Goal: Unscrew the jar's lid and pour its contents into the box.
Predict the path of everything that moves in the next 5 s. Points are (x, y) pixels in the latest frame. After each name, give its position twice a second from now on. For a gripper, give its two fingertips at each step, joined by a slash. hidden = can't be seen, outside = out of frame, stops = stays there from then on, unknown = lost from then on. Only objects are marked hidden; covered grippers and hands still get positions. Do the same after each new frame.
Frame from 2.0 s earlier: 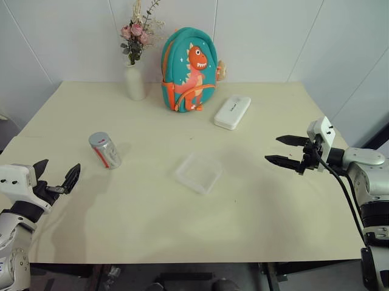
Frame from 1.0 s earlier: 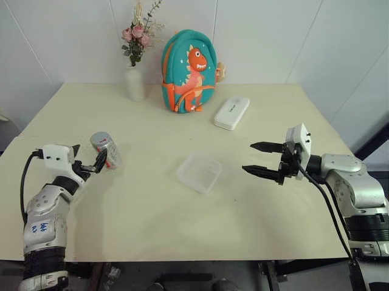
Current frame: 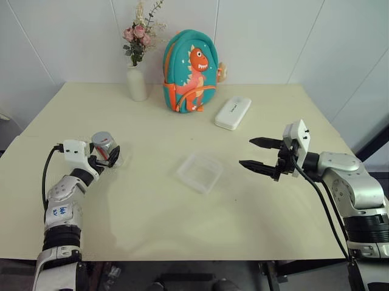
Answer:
silver jar: (106, 152) (106, 152) (118, 147) (150, 142) (177, 149) (185, 148) (185, 149) (187, 150) (187, 152) stops
round grey jar lid: (100, 139) (100, 139) (112, 134) (146, 127) (174, 133) (184, 132) (185, 133) (187, 134) stops
left gripper: (95, 142)/(119, 145) (98, 143)/(120, 146) (111, 140)/(128, 144) (150, 133)/(160, 142) (179, 141)/(186, 152) (187, 140)/(193, 152) (187, 141)/(193, 153) (188, 141)/(195, 154) (189, 143)/(196, 157) stops
right gripper: (249, 141)/(239, 161) (250, 141)/(239, 161) (247, 130)/(235, 151) (215, 115)/(200, 132) (190, 112)/(172, 129) (185, 119)/(162, 137) (188, 119)/(167, 135) (184, 123)/(170, 136) (180, 123)/(166, 140) (176, 121)/(164, 142) (172, 119)/(163, 144)

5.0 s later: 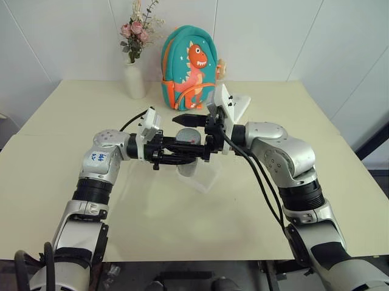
right gripper: (172, 119)/(163, 144) (175, 120)/(165, 144) (182, 121)/(173, 145) (183, 121)/(174, 145) (177, 120)/(167, 143) (174, 119)/(163, 142) (184, 120)/(174, 144) (198, 120)/(186, 144) (192, 112)/(180, 135) (185, 109)/(171, 130) (181, 113)/(168, 135)

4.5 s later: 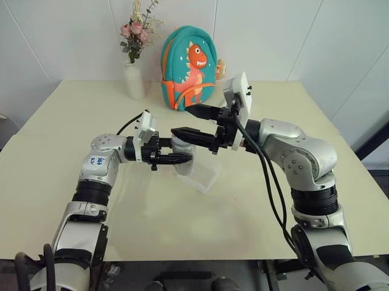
right gripper: (185, 109)/(171, 130) (181, 113)/(168, 135) (177, 118)/(165, 139) (180, 119)/(168, 140) (184, 118)/(172, 141) (188, 120)/(177, 142) (191, 121)/(179, 143) (190, 120)/(178, 142) (185, 119)/(173, 141) (184, 121)/(174, 141) (182, 122)/(174, 139)

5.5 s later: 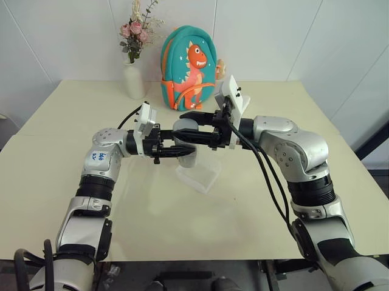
silver jar: (187, 145) (187, 145) (187, 154) (186, 157) (185, 139) (175, 129) (166, 130) (164, 128) (173, 132) (186, 132) (192, 132)
round grey jar lid: (185, 127) (186, 129) (189, 115) (202, 96) (223, 104) (247, 152) (256, 179) (258, 180) (262, 181) stops
left gripper: (190, 136)/(196, 150) (190, 137)/(196, 151) (190, 146)/(195, 159) (189, 149)/(195, 162) (188, 130)/(195, 144) (176, 119)/(185, 133) (167, 121)/(176, 133) (166, 120)/(174, 133) (178, 125)/(183, 142) (189, 125)/(193, 141) (197, 123)/(197, 139)
right gripper: (179, 117)/(171, 133) (179, 118)/(172, 134) (182, 104)/(175, 121) (195, 84)/(188, 102) (219, 93)/(210, 108) (246, 145)/(235, 154) (255, 173)/(242, 179) (265, 161)/(248, 175) (264, 162)/(254, 186) (277, 163)/(265, 188) (275, 165)/(262, 188)

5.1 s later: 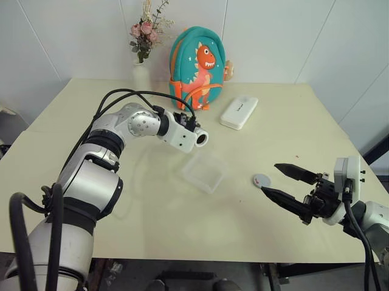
silver jar: (194, 132) (199, 136) (208, 132) (217, 130) (220, 124) (216, 119) (223, 119) (195, 92) (172, 108) (159, 140) (168, 152)
small brown pellet: hidden hidden hidden hidden hidden hidden (207, 179) (201, 176) stops
left gripper: (199, 123)/(198, 139) (210, 133)/(196, 141) (219, 134)/(207, 136) (227, 135)/(218, 132) (231, 130)/(222, 127) (226, 126)/(218, 122) (233, 127)/(226, 124) (206, 87)/(193, 98) (175, 101)/(174, 116) (151, 135)/(168, 137) (162, 143)/(178, 153)
right gripper: (274, 165)/(261, 187) (272, 161)/(258, 182) (267, 159)/(255, 181) (264, 156)/(253, 178) (260, 154)/(250, 176) (257, 153)/(247, 175) (253, 150)/(244, 173) (254, 151)/(244, 173) (256, 149)/(247, 171) (259, 144)/(252, 166) (260, 147)/(252, 168)

